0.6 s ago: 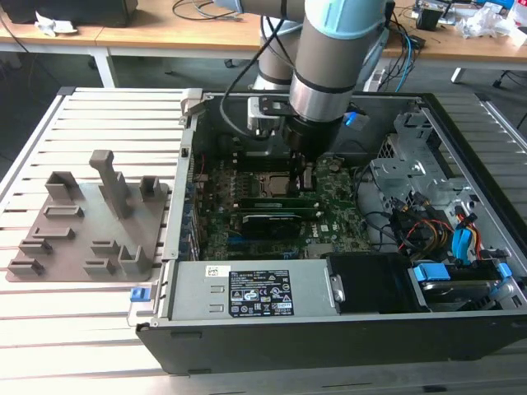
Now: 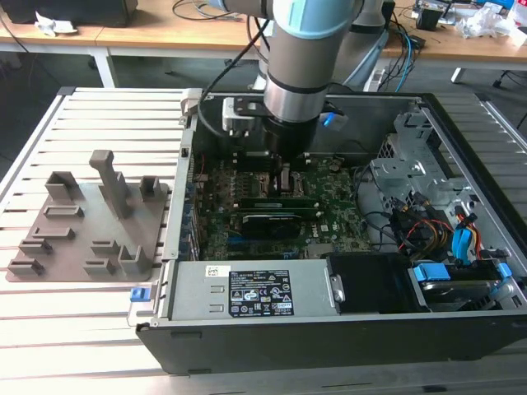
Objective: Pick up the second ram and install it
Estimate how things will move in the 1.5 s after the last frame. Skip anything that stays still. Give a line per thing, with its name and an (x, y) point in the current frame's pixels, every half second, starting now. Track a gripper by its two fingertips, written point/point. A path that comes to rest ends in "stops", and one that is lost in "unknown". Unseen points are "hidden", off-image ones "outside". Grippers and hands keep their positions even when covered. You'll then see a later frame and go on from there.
gripper: (271, 201)/(271, 202) (252, 205)/(252, 206) (257, 205)/(257, 205) (274, 201)/(274, 201)

